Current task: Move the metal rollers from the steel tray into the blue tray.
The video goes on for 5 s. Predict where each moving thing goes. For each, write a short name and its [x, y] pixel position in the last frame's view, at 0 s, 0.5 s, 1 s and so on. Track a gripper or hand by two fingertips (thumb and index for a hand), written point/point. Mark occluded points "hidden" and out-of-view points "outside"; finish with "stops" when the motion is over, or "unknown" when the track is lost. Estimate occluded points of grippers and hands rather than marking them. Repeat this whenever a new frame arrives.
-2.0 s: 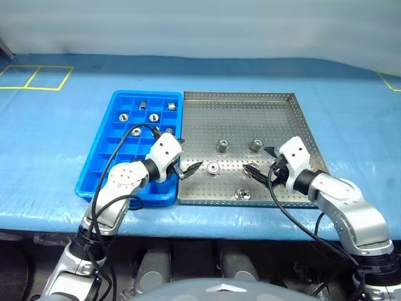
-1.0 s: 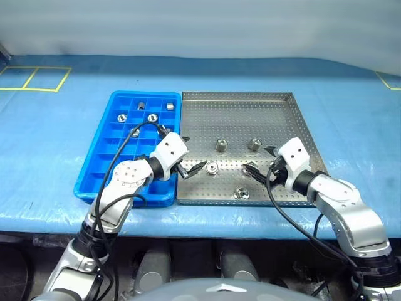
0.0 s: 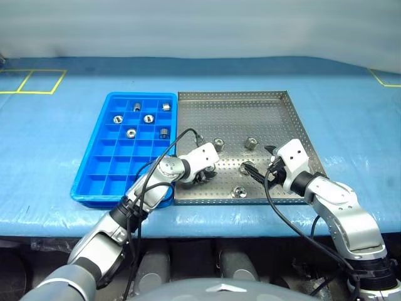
metal roller: [209, 167] [210, 165] [215, 164] [212, 163] [209, 162] [192, 134] hidden hidden [115, 145] [105, 149] [99, 152]
metal roller: [218, 145] [219, 145] [223, 145] [219, 145] [216, 144] [216, 145] [228, 146] [227, 146] [226, 146] [216, 144] [212, 144]
metal roller: [251, 144] [252, 144] [256, 145] [252, 143] [249, 142] [249, 142] [262, 147] [261, 147] [259, 145] [249, 142] [244, 141]
metal roller: [239, 192] [240, 193] [243, 194] [240, 192] [237, 191] [237, 191] [248, 196] [247, 195] [246, 195] [236, 191] [234, 190]
metal roller: hidden hidden hidden hidden hidden [274, 161] [286, 167] [285, 166] [284, 166] hidden [267, 157]
left gripper: [217, 173]/[207, 158] [214, 164]/[204, 154] [215, 158]/[203, 146] [221, 170]/[211, 155] [218, 166]/[210, 157] [205, 135]/[193, 127] [124, 129]/[110, 126] [130, 139]/[102, 132] [204, 125]/[176, 113] [222, 144]/[209, 134] [218, 144]/[208, 136]
right gripper: [243, 164]/[264, 147] [234, 164]/[254, 147] [225, 164]/[244, 146] [229, 168]/[249, 150] [230, 167]/[249, 149] [214, 177]/[229, 157] [208, 176]/[222, 154] [209, 176]/[224, 155] [214, 172]/[231, 151] [226, 178]/[244, 158] [226, 178]/[246, 158]

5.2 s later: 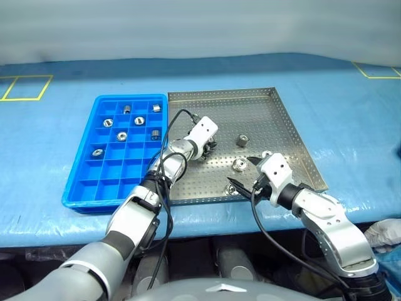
metal roller: [97, 153] [101, 151] [115, 145] [133, 137] [136, 137] [126, 140] [105, 149] [99, 152] [96, 153] [96, 154] [99, 152]
metal roller: [210, 144] [174, 138] [130, 146] [108, 166] hidden [109, 179] [93, 189] [88, 193] [86, 195] [85, 196] [88, 194]
metal roller: [240, 165] [242, 166] [244, 167] hidden hidden [261, 174] [246, 167] hidden hidden hidden hidden
metal roller: [242, 140] [246, 142] [259, 146] [276, 153] [279, 154] [270, 150] [250, 143] [244, 141] stops
metal roller: [232, 189] [235, 190] [244, 194] [257, 201] [259, 202] [252, 198] [238, 191] [234, 189] stops
metal roller: [267, 157] [271, 159] [284, 166] [301, 176] [304, 177] [295, 171] [275, 161] [269, 158] stops
left gripper: [217, 144]/[208, 137] [183, 137]/[170, 132] [141, 145]/[124, 141] [117, 164]/[101, 161] [128, 156]/[103, 152] [193, 150]/[171, 138] [230, 164]/[215, 148] [235, 169]/[221, 152] [235, 170]/[219, 152] [232, 171]/[217, 154] [222, 165]/[209, 154]
right gripper: [227, 177]/[247, 157] [216, 175]/[234, 155] [204, 174]/[218, 152] [195, 175]/[206, 151] [195, 178]/[206, 153] [222, 176]/[238, 154] [240, 183]/[261, 164] [241, 184]/[263, 165] [239, 182]/[261, 163] [237, 180]/[259, 162] [234, 180]/[254, 161]
white-gloved hand: [373, 247]/[365, 236] [370, 239]/[369, 227] [376, 240]/[378, 226] [388, 253]/[391, 238] [390, 257]/[393, 243] [378, 217]/[381, 203] [296, 143]/[288, 139] [260, 126]/[251, 124] [240, 125]/[233, 121] [291, 134]/[280, 129] [350, 171]/[339, 161]

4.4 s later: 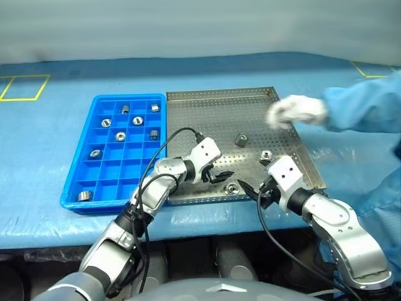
metal roller: [95, 154] [98, 153] [100, 151] [100, 151] [100, 151] hidden hidden hidden [116, 143] [114, 145] [112, 146]
metal roller: [85, 196] [87, 194] [90, 193] [90, 193] [90, 193] hidden hidden hidden hidden [101, 184] [98, 185]
metal roller: hidden hidden [202, 163] [202, 160] [187, 145] [140, 151] [135, 157] hidden [131, 163] [129, 165] [127, 166]
metal roller: [241, 140] [243, 141] [245, 141] [246, 141] [249, 142] [263, 147] [263, 147] hidden hidden [258, 146] [251, 145]
metal roller: [231, 189] [233, 189] [234, 190] [234, 190] [237, 191] [247, 196] [247, 196] [247, 195] [245, 195] stops
metal roller: [266, 157] [268, 157] [270, 158] [270, 158] [273, 160] [288, 167] [288, 167] hidden hidden hidden hidden
left gripper: [234, 172]/[219, 154] [224, 166]/[210, 154] [215, 161]/[204, 154] [214, 157]/[203, 152] [200, 145]/[186, 139] [150, 147]/[134, 145] [145, 152]/[130, 150] [175, 155]/[154, 144] [207, 162]/[190, 144] [216, 166]/[201, 147] [216, 167]/[201, 147]
right gripper: [237, 180]/[259, 162] [234, 180]/[255, 161] [231, 179]/[252, 160] [230, 177]/[250, 158] [212, 178]/[228, 156] [198, 177]/[212, 154] [199, 178]/[214, 154] [215, 166]/[233, 149] [236, 151]/[259, 142] [250, 144]/[273, 138] [252, 145]/[270, 139]
white-gloved hand: [279, 126]/[268, 123] [338, 163]/[327, 155] [385, 193]/[375, 181] [385, 193]/[375, 181] [388, 197]/[378, 184] [399, 209]/[395, 200] [399, 209]/[395, 200] [398, 209]/[393, 199] [398, 208]/[392, 197] [339, 179]/[332, 172] [256, 141]/[247, 140]

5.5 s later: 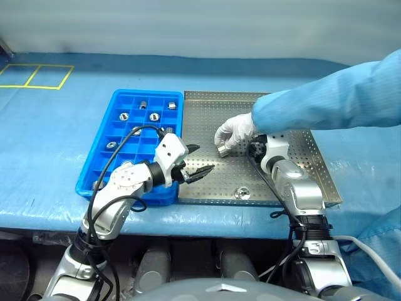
metal roller: [112, 146] [112, 146] [112, 146] [112, 146] hidden hidden [129, 138] [128, 139] [116, 143] [111, 145] [114, 144]
metal roller: [127, 166] [127, 166] [127, 166] [127, 166] [129, 165] [134, 163] [143, 160] [142, 160] [131, 164] stops
metal roller: [224, 150] [227, 152] [228, 152] [229, 150] [209, 141] [179, 132] [167, 136] [167, 143] hidden [147, 148] [150, 147]
metal roller: hidden hidden [281, 164] [281, 164] [283, 165] [289, 169] [298, 175] [300, 176] hidden [282, 164] [286, 166]
left gripper: [214, 166]/[200, 147] [209, 163]/[193, 145] [208, 163]/[193, 145] [208, 162]/[192, 145] [184, 162]/[165, 147] [151, 160]/[126, 151] [144, 157]/[117, 151] [164, 153]/[139, 143] [206, 157]/[189, 141] [222, 165]/[206, 147] [222, 168]/[206, 151]
right gripper: [249, 145]/[268, 139] [217, 142]/[238, 134] [217, 149]/[233, 142] [223, 150]/[234, 143] [203, 143]/[214, 136] [173, 134]/[184, 127] [162, 135]/[174, 127] [180, 136]/[193, 124] [231, 164]/[247, 153] [235, 194]/[248, 185] [237, 195]/[250, 188]
white-gloved hand: [227, 149]/[219, 146] [380, 169]/[358, 160] [398, 204]/[391, 189] [398, 204]/[391, 189] [399, 205]/[394, 192] [400, 206]/[397, 196] outside outside [399, 205]/[396, 194] [397, 203]/[391, 189] [399, 204]/[392, 191]

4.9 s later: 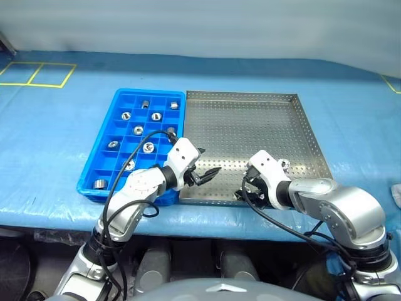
metal roller: [113, 145] [121, 142] [125, 141] [122, 142] [122, 140] [130, 138] [129, 138] [123, 141] [113, 145] [119, 142] [127, 140]
metal roller: [100, 184] [107, 181] [110, 178] [108, 180] hidden hidden hidden [108, 179] [98, 186] hidden hidden
metal roller: [129, 165] [136, 163] [139, 161] [137, 162] hidden [143, 159] [143, 160] [137, 162] [128, 166] [133, 164] [140, 161]
metal roller: [148, 147] [156, 146] [159, 146] [156, 146] [155, 146] hidden [242, 163] hidden [220, 156] [192, 145] [162, 137]
metal roller: [244, 194] [251, 199] [250, 198] [221, 174] [186, 153] [160, 162] [156, 178] hidden hidden hidden [152, 182]
metal roller: [284, 165] [293, 171] [298, 175] hidden hidden [301, 179] [301, 179] [295, 175] [285, 169] [290, 172] [298, 177]
left gripper: [221, 167]/[206, 150] [224, 172]/[208, 155] [227, 173]/[210, 157] [213, 163]/[194, 148] [173, 146]/[150, 135] [145, 142]/[119, 134] [159, 142]/[133, 133] [205, 146]/[183, 133] [212, 155]/[193, 140] [180, 151]/[157, 140] [153, 150]/[127, 142]
right gripper: [235, 194]/[248, 187] [243, 201]/[255, 193] [243, 202]/[254, 193] [213, 176]/[225, 167] [178, 156]/[189, 148] [151, 166]/[163, 157] [159, 173]/[173, 164] [202, 149]/[217, 135] [209, 157]/[223, 145] [182, 148]/[195, 138] [154, 142]/[167, 133]
white-gloved hand: [399, 204]/[392, 191] outside outside outside [224, 114]/[212, 109] [182, 147]/[174, 143] [271, 167]/[263, 162] [382, 205]/[365, 193] [393, 241]/[378, 226] outside outside

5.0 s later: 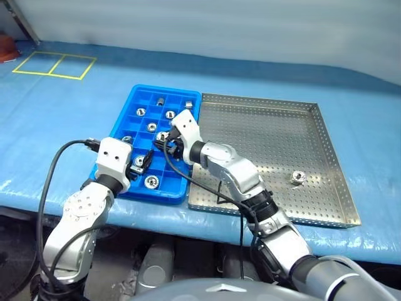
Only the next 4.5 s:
metal roller: [127, 140] [138, 135] [134, 137] [126, 140] [113, 145] [110, 146] [111, 146] [114, 145] hidden [124, 140]
metal roller: hidden hidden hidden [111, 177] [99, 185] [97, 186] [97, 186] hidden hidden hidden
metal roller: [140, 161] [150, 157] [148, 158] [140, 161] [129, 166] [127, 167] [127, 167] hidden hidden [138, 162]
metal roller: [162, 137] [164, 144] [160, 160] hidden [143, 166] [140, 167] [140, 167] hidden [149, 164] [152, 163]
metal roller: [152, 182] [160, 179] [158, 181] hidden hidden hidden hidden [143, 186] [147, 184] [149, 183]
metal roller: [298, 177] [309, 186] [305, 183] hidden hidden hidden [271, 161] [240, 148] [196, 143] [181, 141]
left gripper: [153, 150]/[127, 142] [157, 157]/[133, 147] [170, 156]/[147, 144] [203, 156]/[184, 142] [220, 163]/[202, 147] [223, 166]/[206, 150] [209, 161]/[191, 146] [176, 146]/[153, 136] [154, 144]/[129, 138] [155, 155]/[130, 146]
right gripper: [154, 142]/[167, 133] [154, 145]/[168, 138] [165, 138]/[185, 122] [225, 139]/[244, 130] [256, 151]/[293, 148] [271, 157]/[303, 158] [260, 158]/[281, 156] [231, 147]/[246, 140] [187, 146]/[201, 136] [174, 145]/[186, 134]

